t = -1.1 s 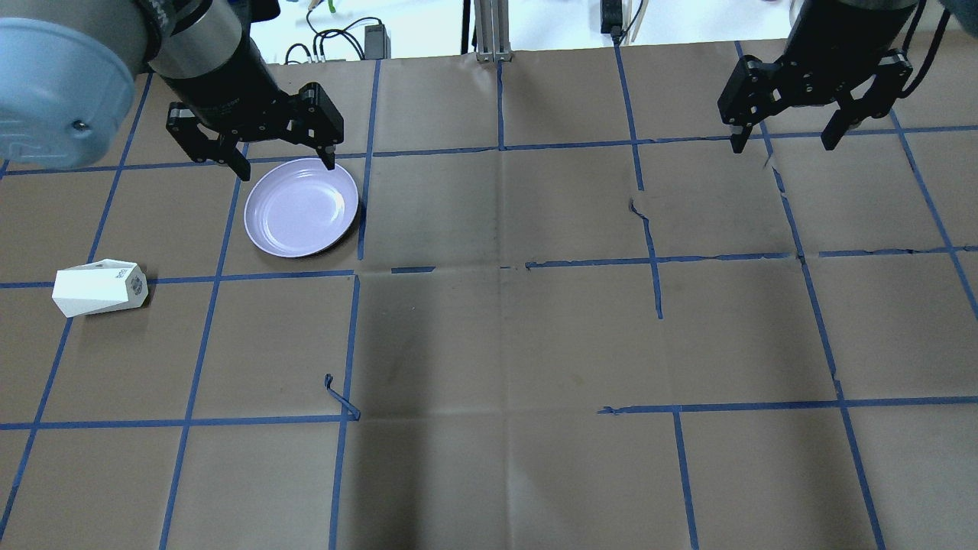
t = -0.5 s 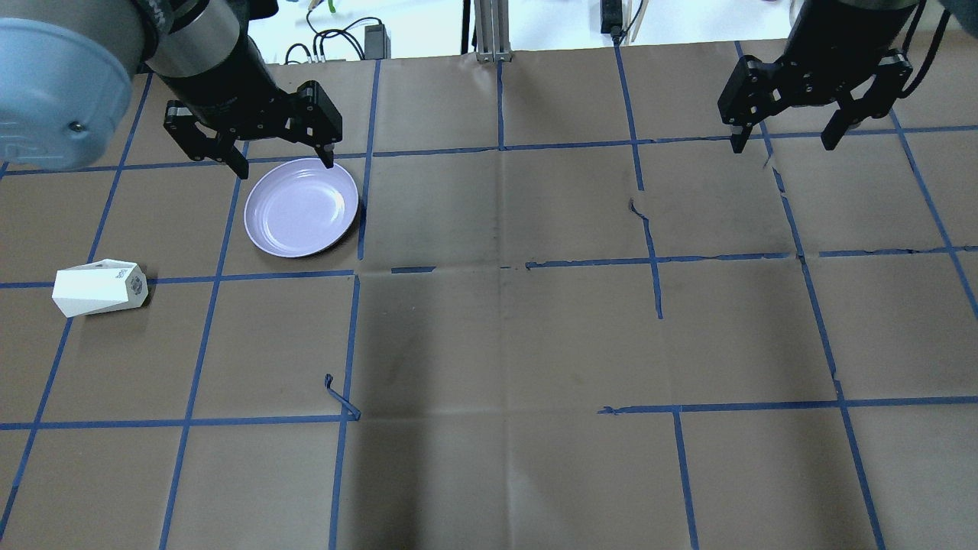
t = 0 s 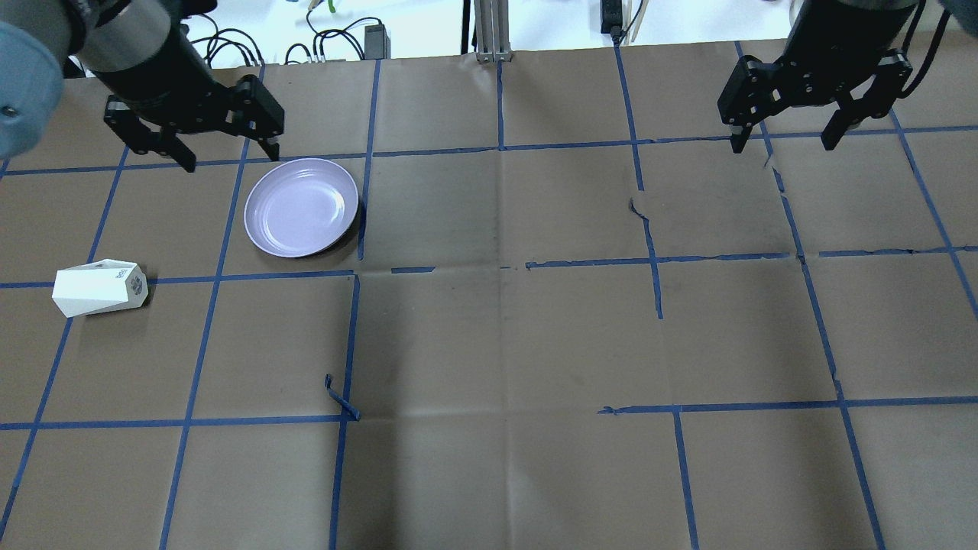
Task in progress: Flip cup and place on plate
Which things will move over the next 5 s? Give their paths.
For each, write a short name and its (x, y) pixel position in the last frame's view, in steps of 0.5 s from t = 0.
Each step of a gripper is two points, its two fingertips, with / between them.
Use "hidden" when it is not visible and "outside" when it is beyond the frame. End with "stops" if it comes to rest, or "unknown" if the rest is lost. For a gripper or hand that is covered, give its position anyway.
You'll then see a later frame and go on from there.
white faceted cup: (99, 287) (99, 287) (99, 287) (99, 287) (99, 287) (99, 287) (99, 287) (98, 283) (86, 268) (49, 227) (104, 185)
robot's left gripper: (202, 165)/(278, 155) (6, 174)/(76, 169) outside outside outside (55, 290)/(41, 269) (81, 289)/(60, 271) (84, 273)/(74, 264) (72, 259)/(71, 259) (22, 204)/(20, 202) (43, 151)/(43, 149)

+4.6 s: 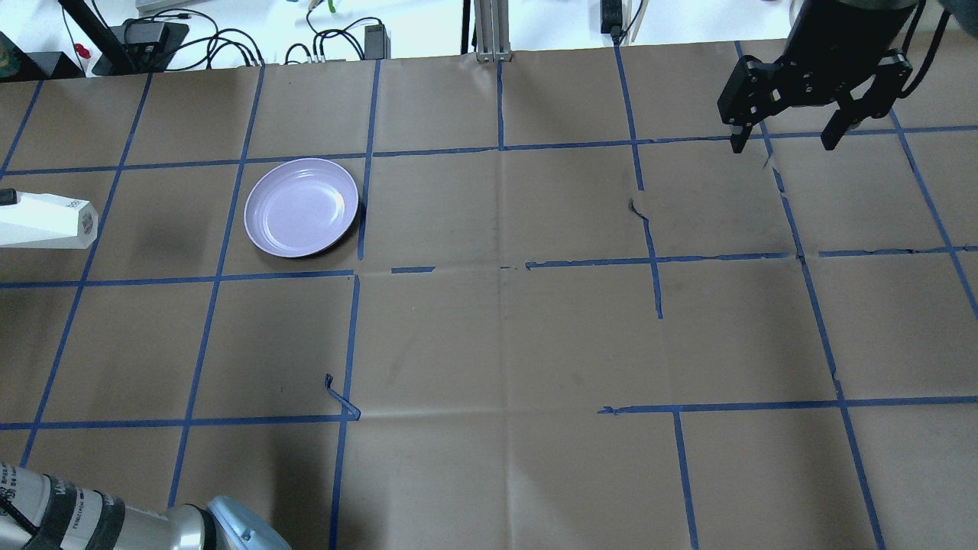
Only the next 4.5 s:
white faceted cup: (44, 222) (113, 179) (181, 137) (237, 146) (286, 164) (298, 196) stops
robot's left gripper: (18, 196)/(17, 194) (55, 146)/(55, 144) (187, 111)/(189, 110) (272, 106)/(275, 106) (300, 142)/(302, 142) (310, 176)/(312, 176) (302, 180)/(320, 180) (267, 159)/(320, 159) (247, 138)/(314, 136) (255, 157)/(330, 154)

